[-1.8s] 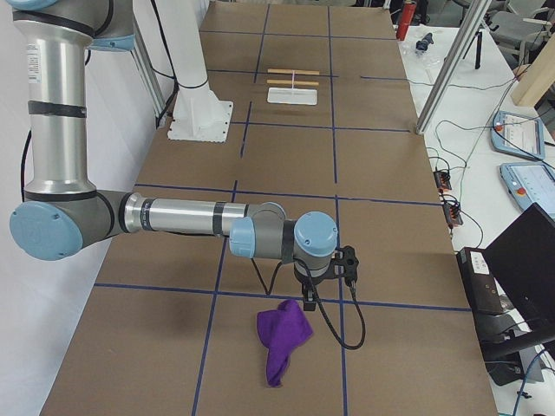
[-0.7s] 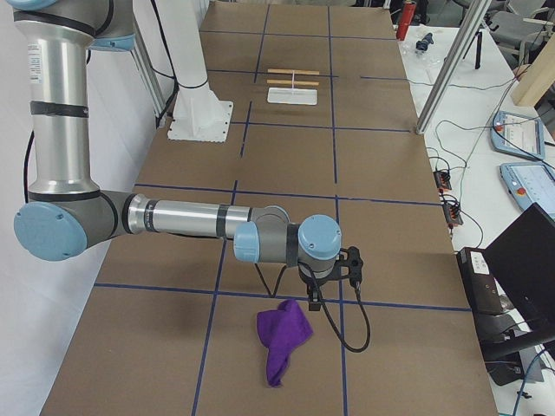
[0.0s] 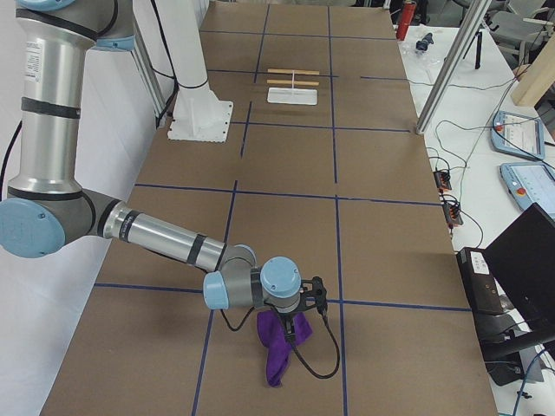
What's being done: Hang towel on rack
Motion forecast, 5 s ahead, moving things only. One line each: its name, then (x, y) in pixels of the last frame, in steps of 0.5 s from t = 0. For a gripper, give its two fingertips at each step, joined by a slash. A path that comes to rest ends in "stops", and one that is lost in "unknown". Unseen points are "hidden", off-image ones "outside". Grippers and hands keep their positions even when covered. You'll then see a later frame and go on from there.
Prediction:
purple towel: (283, 336) (283, 336) (282, 337) (282, 338) (287, 332) (300, 319) (320, 265) (342, 198) (358, 144) (355, 121) (336, 97)
robot's left gripper: outside outside outside outside outside outside outside outside outside (344, 4)/(345, 5) (341, 18)/(345, 12)
robot's right gripper: (287, 300)/(292, 331) (272, 312)/(279, 341) (266, 320)/(274, 349) (266, 320)/(274, 347) (275, 327)/(277, 332) (294, 313)/(294, 314) (321, 266)/(321, 267) (353, 184)/(353, 185) (357, 133)/(358, 133) (354, 105)/(354, 105) (333, 79)/(333, 79)

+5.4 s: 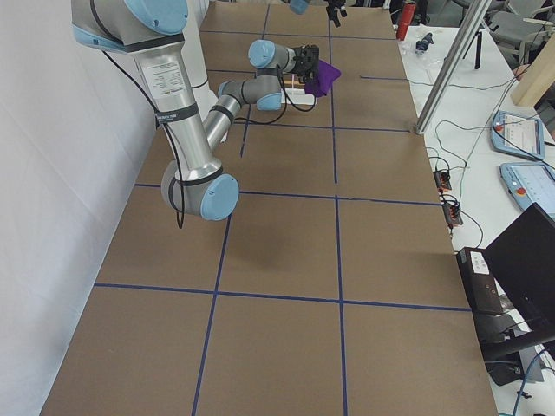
purple towel: (322, 78) (318, 71) (314, 65) (311, 62) (309, 60) (307, 59) (306, 60) (304, 61) stops
robot's left gripper: (337, 32)/(343, 22) (320, 56)/(326, 45) (309, 65)/(316, 55) stops
robot's right gripper: (314, 66)/(314, 67) (309, 58)/(309, 59) (309, 54)/(309, 55) (307, 50)/(307, 51) (304, 48)/(304, 48) (303, 47)/(303, 48) (301, 48)/(301, 49) (299, 51)/(299, 52) stops

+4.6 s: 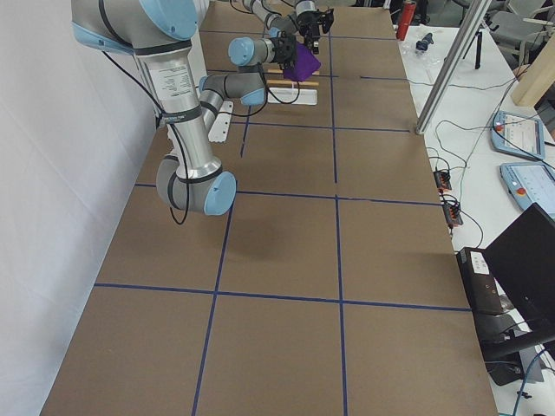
purple towel: (301, 62) (300, 62) (299, 62) (297, 62) (296, 64) (302, 72) (307, 80) (309, 83) (305, 77) (301, 72) (297, 71)
robot's left gripper: (310, 66)/(316, 55) (311, 67)/(316, 57) (312, 67)/(314, 62) (313, 64)/(313, 64) (313, 64)/(313, 63) (313, 63)/(313, 63) (314, 63)/(314, 62) (316, 57)/(316, 56) (321, 45)/(321, 45) (309, 43)/(309, 43) (298, 49)/(298, 49)
robot's right gripper: (296, 51)/(296, 51) (295, 51)/(295, 51) (294, 49)/(294, 49) (294, 48)/(294, 48) (292, 42)/(292, 49) (279, 43)/(281, 68) (276, 64)/(278, 90) (298, 105)/(303, 130) (308, 159)/(312, 184) (307, 190)/(310, 217) (303, 204)/(306, 232)

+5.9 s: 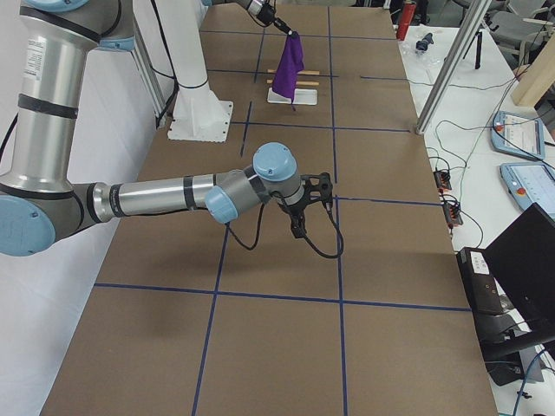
purple towel: (289, 68) (289, 73) (289, 76) (288, 80) stops
robot's left gripper: (297, 39)/(297, 40) (297, 50)/(297, 50) (297, 54)/(297, 55) (293, 55)/(294, 59) (281, 60)/(283, 68) (285, 54)/(285, 61) (294, 36)/(294, 42) (309, 14)/(305, 23) outside/(315, 3) outside outside
robot's right gripper: (301, 204)/(303, 232) (299, 203)/(301, 232) (300, 202)/(302, 231) (300, 201)/(302, 230) (299, 202)/(301, 231) (297, 206)/(298, 235) (294, 211)/(294, 239) (291, 228)/(293, 256) (306, 238)/(310, 269) (311, 255)/(314, 288) (318, 257)/(322, 289)

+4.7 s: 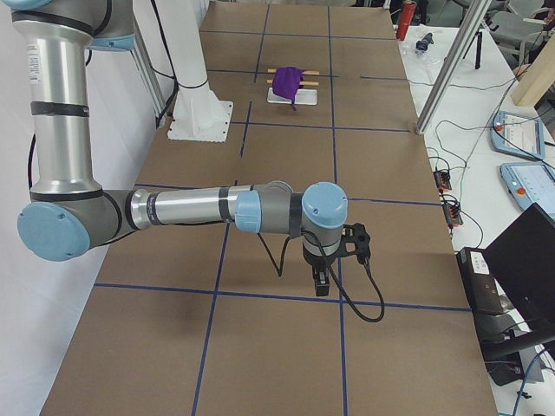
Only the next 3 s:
robot's right gripper: (315, 257)/(318, 290) (318, 257)/(321, 289) (317, 258)/(320, 290) (313, 264)/(314, 296) stops

